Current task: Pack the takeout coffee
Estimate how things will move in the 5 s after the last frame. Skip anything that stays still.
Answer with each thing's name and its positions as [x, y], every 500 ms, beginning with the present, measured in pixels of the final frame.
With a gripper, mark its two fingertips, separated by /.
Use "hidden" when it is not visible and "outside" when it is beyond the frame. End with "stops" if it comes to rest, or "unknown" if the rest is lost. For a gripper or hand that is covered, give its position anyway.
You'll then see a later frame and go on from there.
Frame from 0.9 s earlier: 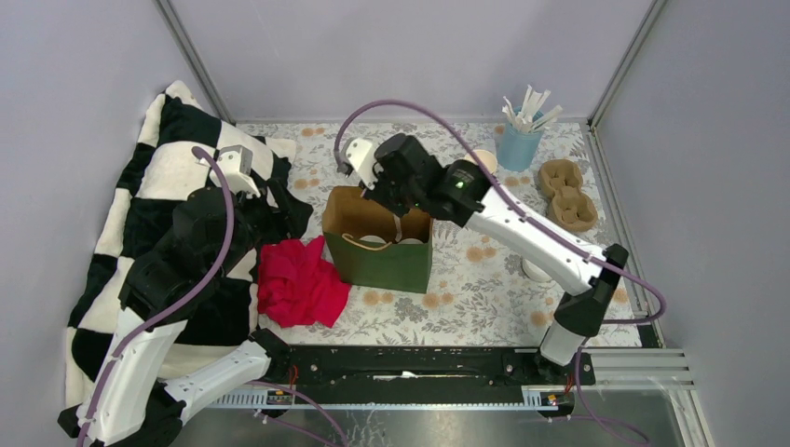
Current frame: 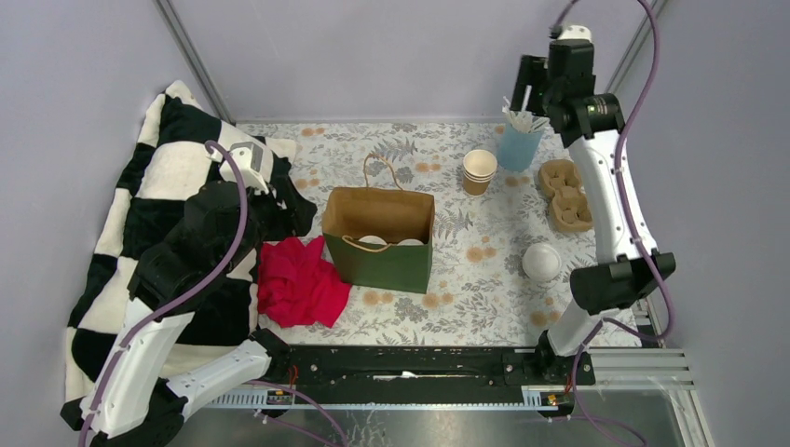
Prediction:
white wrapped straw: [530, 121] [530, 121] [530, 121] [530, 121] [530, 121] [540, 110] [454, 120] [409, 153] [402, 196] [405, 225] [412, 236]
robot's left gripper: [284, 207]/[315, 205] [284, 206]/[316, 204] [287, 206]/[319, 204] [286, 205]/[319, 203] [287, 206]/[319, 203] [286, 208]/[318, 206] [289, 207]/[320, 206] [288, 207]/[318, 205] [284, 207]/[315, 204] [282, 207]/[313, 202] [269, 176]/[306, 169]
robot's right gripper: [519, 97]/[555, 101] [542, 115]/[547, 116] [536, 119]/[543, 121] [531, 123]/[536, 125] [539, 116]/[539, 116] [563, 80]/[563, 80] [526, 80]/[526, 80] [432, 146]/[432, 146] [407, 184]/[407, 184] [367, 198]/[384, 185] [430, 152]/[476, 136]

